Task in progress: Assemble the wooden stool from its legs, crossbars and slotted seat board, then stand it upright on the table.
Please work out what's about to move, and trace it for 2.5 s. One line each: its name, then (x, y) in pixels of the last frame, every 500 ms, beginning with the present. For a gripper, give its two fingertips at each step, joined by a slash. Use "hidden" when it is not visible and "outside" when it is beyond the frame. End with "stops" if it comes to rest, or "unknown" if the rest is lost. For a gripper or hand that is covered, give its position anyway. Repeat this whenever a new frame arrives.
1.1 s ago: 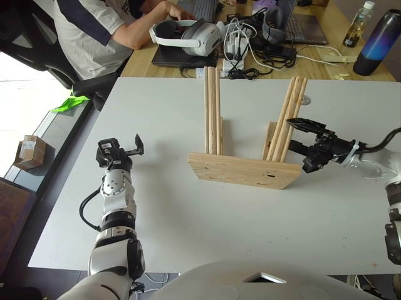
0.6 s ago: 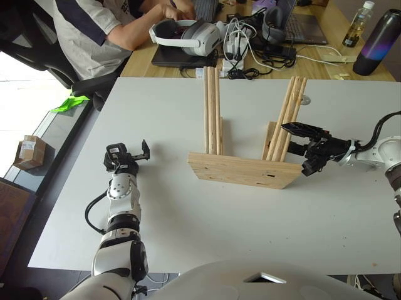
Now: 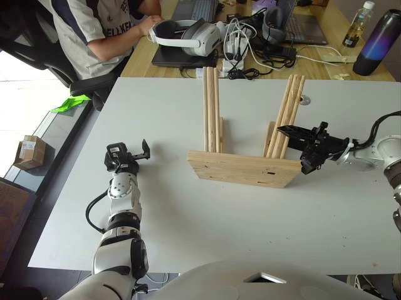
wooden stool: (246, 142) (240, 127) (257, 92) (259, 96) (268, 97) (268, 97)
left gripper: (108, 147)/(144, 139) (100, 148)/(135, 139) (100, 147)/(136, 138) (103, 148)/(138, 138) (105, 147)/(140, 138) (103, 145)/(139, 134)
right gripper: (277, 128)/(278, 139) (277, 108)/(276, 123) (293, 96)/(284, 107) (307, 84)/(293, 100) (324, 131)/(312, 140) (361, 125)/(345, 126)

